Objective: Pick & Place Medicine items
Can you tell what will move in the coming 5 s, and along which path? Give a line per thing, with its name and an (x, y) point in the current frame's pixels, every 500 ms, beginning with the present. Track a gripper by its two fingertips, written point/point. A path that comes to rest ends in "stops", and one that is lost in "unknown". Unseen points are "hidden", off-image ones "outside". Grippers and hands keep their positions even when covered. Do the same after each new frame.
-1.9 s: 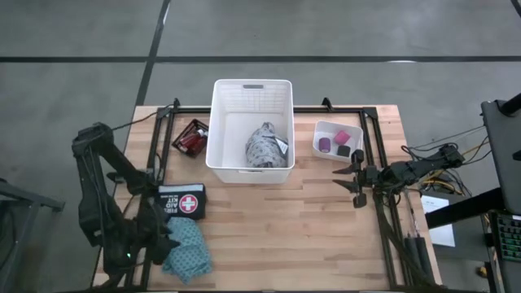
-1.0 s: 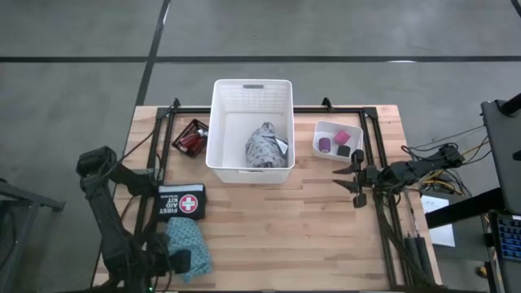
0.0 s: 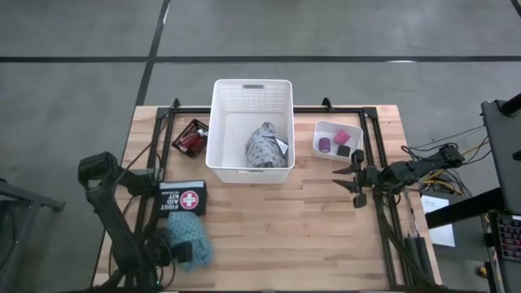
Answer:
teal patterned cloth: (189, 242) (194, 243) (193, 243) (196, 243) (207, 214) (217, 186) (226, 160) (235, 136) (243, 112) (235, 124) (232, 128)
robot's left gripper: (176, 254)/(188, 253) (184, 259)/(194, 257) (187, 256)/(188, 256) (190, 259)/(190, 259) (203, 249)/(203, 249) (213, 212)/(213, 212) (222, 149)/(223, 149) (229, 126)/(230, 126) (233, 123)/(233, 123) (226, 137)/(227, 137) (222, 138)/(222, 139)

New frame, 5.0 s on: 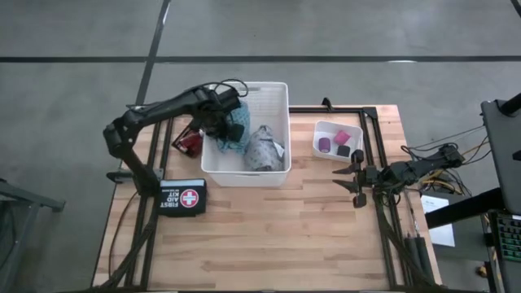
robot's left gripper: (222, 138)/(222, 139) (221, 135)/(221, 136) (222, 143)/(222, 143) (222, 141)/(222, 141) (221, 139)/(229, 141) (219, 137)/(230, 140) (221, 124)/(232, 129) (247, 114)/(255, 126) (271, 137)/(273, 152) (244, 158)/(243, 173) (218, 170)/(217, 185)

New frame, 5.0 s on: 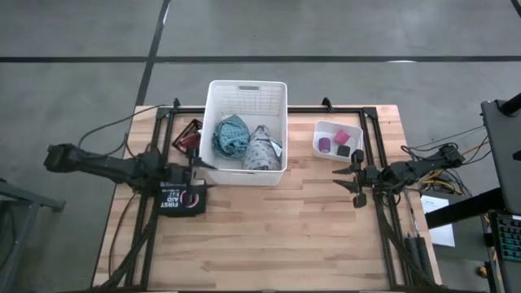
robot's left gripper: (218, 170)/(217, 185) (209, 178)/(207, 192) (203, 175)/(203, 188) stops

